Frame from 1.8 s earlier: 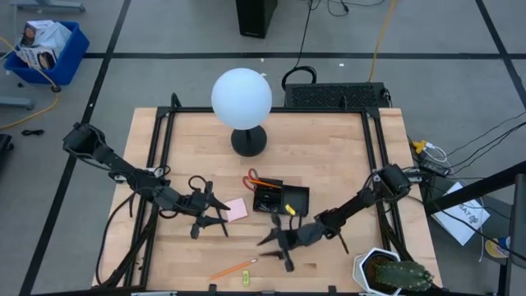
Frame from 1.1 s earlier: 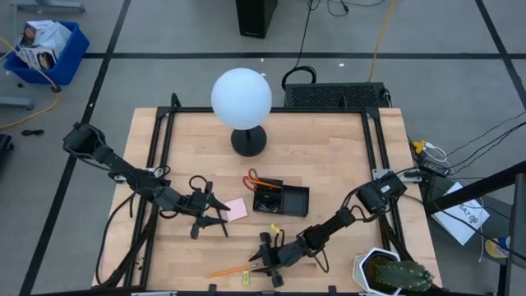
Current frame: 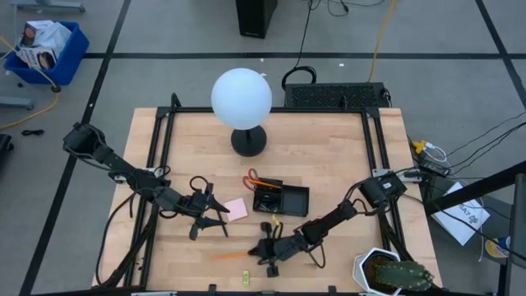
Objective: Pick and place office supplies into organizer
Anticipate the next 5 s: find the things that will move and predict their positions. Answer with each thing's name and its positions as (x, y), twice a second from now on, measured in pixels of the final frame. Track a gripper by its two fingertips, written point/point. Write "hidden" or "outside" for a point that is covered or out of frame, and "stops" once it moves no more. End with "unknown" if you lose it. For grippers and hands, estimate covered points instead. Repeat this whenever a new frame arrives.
orange pencil: (233, 255) (235, 245) (235, 245) (235, 244) (233, 247) (237, 243) (242, 239) (238, 237) (235, 235) (232, 233) (232, 229)
robot's left gripper: (229, 213)/(226, 224) (230, 213)/(226, 224) (230, 213)/(226, 224) (230, 213)/(226, 224) (229, 213)/(226, 224) (229, 213)/(226, 224) (230, 213)/(226, 224) (229, 215)/(225, 226) (225, 225)/(220, 236) stops
robot's right gripper: (250, 251)/(250, 251) (258, 241)/(258, 239) (261, 244)/(261, 237) (262, 243)/(262, 242) (262, 243)/(262, 242) (260, 241)/(260, 241) (255, 239)/(255, 238) (252, 241)/(252, 240) (251, 237)/(251, 236) (251, 232)/(251, 231) (251, 231)/(251, 230)

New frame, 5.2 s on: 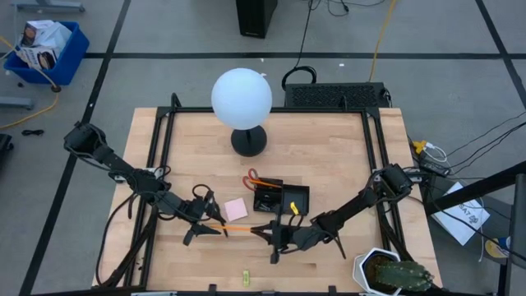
orange pencil: (232, 228) (233, 228) (233, 226) (234, 225) (239, 221) (251, 206) (256, 194) (259, 182) (263, 183) stops
robot's left gripper: (225, 223)/(221, 234) (226, 221)/(221, 232) (225, 224)/(223, 230) (225, 225)/(224, 227) (229, 219)/(228, 221) (240, 205)/(240, 206) (238, 174)/(238, 175) (246, 177)/(246, 179) (253, 176)/(253, 182) (242, 190)/(240, 196) (225, 206)/(222, 213)
robot's right gripper: (251, 230)/(251, 229) (251, 229)/(251, 229) (251, 229)/(251, 228) (251, 229)/(251, 228) (255, 241)/(256, 230) (269, 244)/(272, 233) (273, 248)/(276, 237) (273, 247)/(276, 237) (273, 247)/(276, 237) (278, 235)/(282, 225) (277, 241)/(281, 231)

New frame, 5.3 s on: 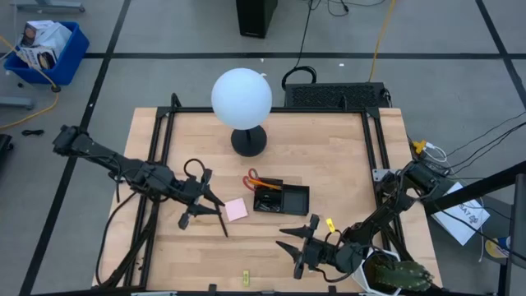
robot's left gripper: (225, 207)/(222, 214) (223, 211)/(220, 218) (219, 219)/(215, 227) (216, 223)/(212, 230) (216, 224)/(212, 231) (227, 236)/(223, 243) (238, 244)/(233, 249) (246, 245)/(241, 250) (239, 248)/(233, 251) (231, 255)/(224, 257) (238, 265)/(232, 267)
robot's right gripper: (277, 241)/(280, 231) (277, 241)/(280, 231) (277, 242)/(280, 231) (268, 258)/(268, 246) (262, 251)/(262, 240) (269, 262)/(268, 252) (288, 247)/(286, 239) (297, 233)/(295, 226) stops

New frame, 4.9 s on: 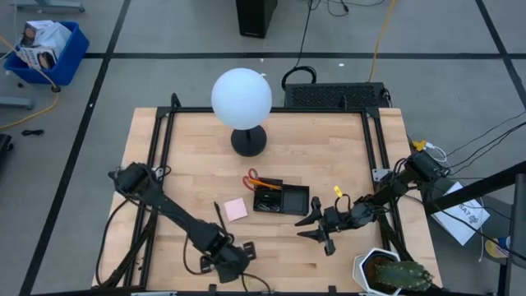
robot's left gripper: (238, 264)/(231, 266) (244, 271)/(237, 273) (250, 274)/(238, 276) (250, 275)/(242, 277) (246, 276)/(239, 277) (244, 275)/(242, 275) (255, 260)/(254, 260) (267, 220)/(266, 221) (264, 212)/(264, 213) (268, 203)/(268, 204) (266, 198)/(265, 204)

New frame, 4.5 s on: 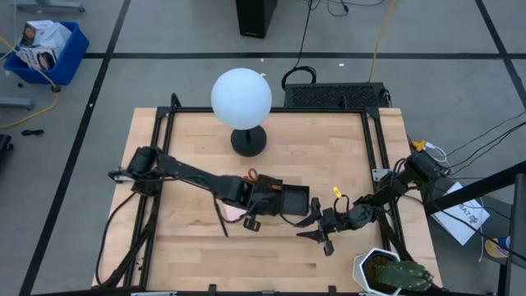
robot's left gripper: (268, 203)/(268, 204) (266, 198)/(265, 204) (264, 201)/(262, 209) (266, 207)/(263, 215) (243, 205)/(242, 213) (237, 207)/(237, 214) (237, 220)/(237, 228) (239, 223)/(240, 230) (239, 223)/(239, 231) (239, 225)/(240, 232) (239, 216)/(240, 225)
robot's right gripper: (296, 234)/(294, 227) (295, 235)/(294, 227) (295, 235)/(294, 227) (295, 235)/(294, 227) (295, 235)/(294, 227) (295, 235)/(294, 227) (295, 235)/(294, 227) (295, 233)/(293, 225) (314, 212)/(313, 205) (316, 202)/(316, 195) (316, 202)/(316, 195)

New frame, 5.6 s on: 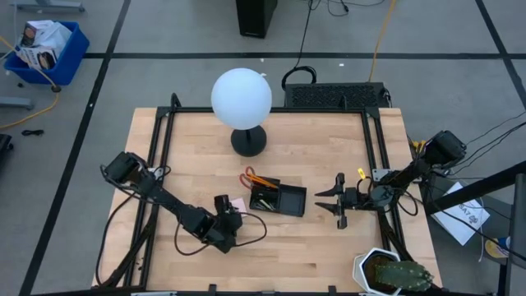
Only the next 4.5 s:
pink sticky note pad: (235, 209) (235, 219) (234, 229) (238, 235) (260, 223) (281, 212) hidden hidden (293, 205) (291, 205)
robot's left gripper: (237, 208)/(239, 222) (233, 204)/(235, 212) (233, 214)/(233, 215) (243, 242)/(243, 242) (267, 234)/(267, 234) (285, 215)/(285, 215) (293, 200)/(293, 201) (292, 205)/(292, 207) (293, 199)/(293, 200) (291, 193)/(293, 205)

